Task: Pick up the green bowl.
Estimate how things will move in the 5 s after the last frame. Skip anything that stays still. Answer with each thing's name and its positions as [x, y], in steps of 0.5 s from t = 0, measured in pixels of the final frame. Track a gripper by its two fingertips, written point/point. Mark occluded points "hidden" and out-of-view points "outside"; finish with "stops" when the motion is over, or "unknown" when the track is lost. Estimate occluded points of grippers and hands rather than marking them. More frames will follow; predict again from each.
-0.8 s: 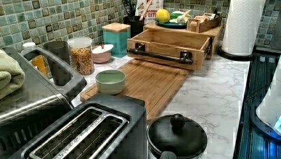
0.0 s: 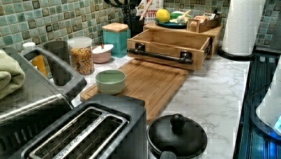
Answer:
green bowl: [111, 82] [111, 82] [111, 82] [111, 82] [111, 82] [111, 82] [111, 82] [111, 82] [112, 82] [117, 65] [123, 49]
black robot gripper: [133, 26]/[131, 30] [134, 39]/[136, 46] [117, 46]/[131, 50] [106, 51]/[130, 52] [108, 60]/[133, 62] [112, 71]/[137, 72] [116, 82]/[140, 83] [118, 85]/[135, 89] [123, 85]/[127, 88] [129, 68]/[133, 71] [135, 51]/[139, 54]

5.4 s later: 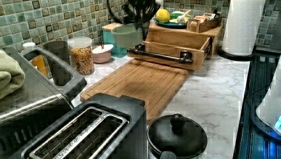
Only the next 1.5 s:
green bowl: [127, 36] [120, 8] [123, 0] [127, 0]
black robot gripper: [139, 37]/[144, 40] [132, 12]/[137, 15] outside outside

